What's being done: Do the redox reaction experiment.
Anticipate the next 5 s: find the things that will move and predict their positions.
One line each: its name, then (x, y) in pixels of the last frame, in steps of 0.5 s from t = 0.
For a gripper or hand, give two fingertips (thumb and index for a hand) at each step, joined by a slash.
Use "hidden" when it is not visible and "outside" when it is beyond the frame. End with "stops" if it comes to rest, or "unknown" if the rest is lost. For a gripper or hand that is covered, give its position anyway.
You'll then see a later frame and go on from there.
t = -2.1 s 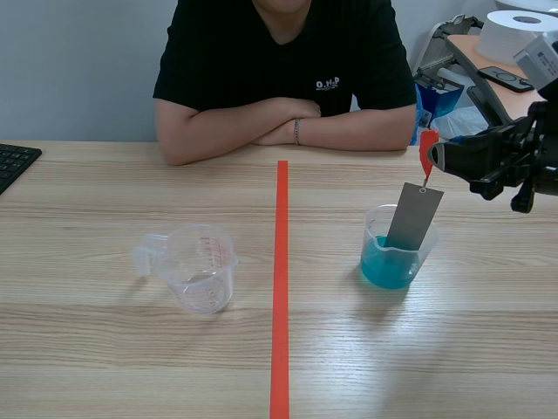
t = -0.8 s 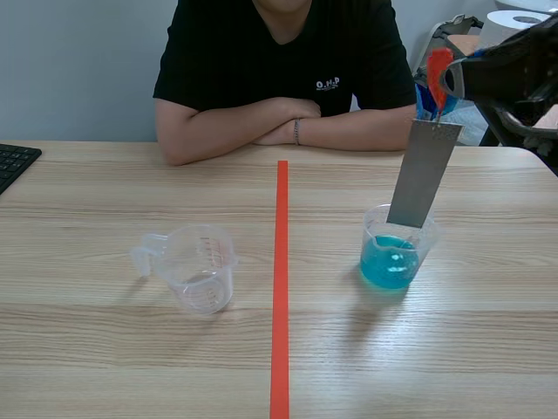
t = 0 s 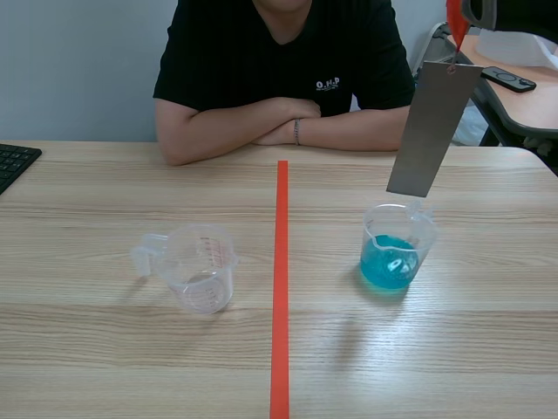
robot's left gripper: outside outside outside (51, 187)/(51, 187) (187, 151)/(187, 151) (289, 172)/(289, 172) (328, 187)/(328, 187) (338, 178)/(338, 178) (373, 180)/(373, 180) stops

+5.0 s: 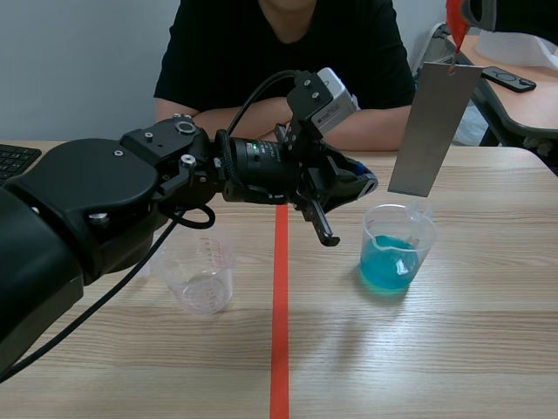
metal plate with red clip: (435, 118) (435, 118) (435, 118) (435, 118) (435, 118) (435, 117) (413, 107) (338, 106) (237, 121) (173, 156) (168, 182)
robot's left gripper: (372, 180)/(372, 180) (372, 180)/(372, 180) (251, 154)/(251, 154) (46, 193)/(46, 193) outside outside outside stops
robot's right gripper: outside outside outside outside outside outside outside outside (212, 9)/(214, 7) (132, 68)/(134, 67) (134, 84)/(136, 83)

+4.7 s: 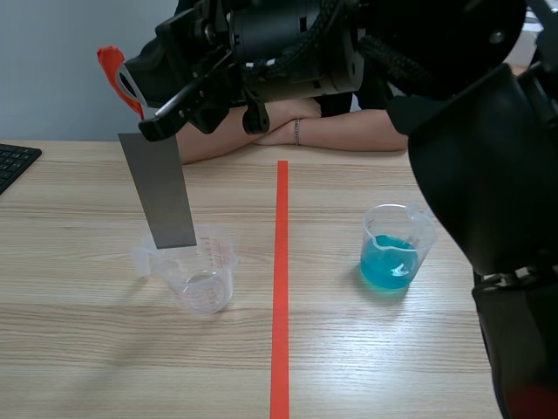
metal plate with red clip: (158, 175) (174, 187) (179, 204) (184, 222) (184, 243) (173, 274) stops
hand on the left: (314, 104)/(321, 113) (314, 104)/(321, 113) (314, 104)/(321, 113) (314, 104)/(321, 113) (314, 104)/(321, 113) (314, 104)/(321, 113) (314, 104)/(321, 113) (314, 104)/(321, 113) (314, 104)/(321, 113) (320, 95)/(324, 104) (330, 83)/(328, 91)
robot's right gripper: (124, 74)/(127, 72) (148, 100)/(150, 99) (168, 156)/(170, 154) (175, 161)/(178, 159) (116, 222)/(152, 179) (86, 229)/(146, 167) (175, 173)/(243, 112) (310, 201)/(376, 139) (390, 198)/(464, 133) (390, 204)/(464, 140) (392, 211)/(465, 142)

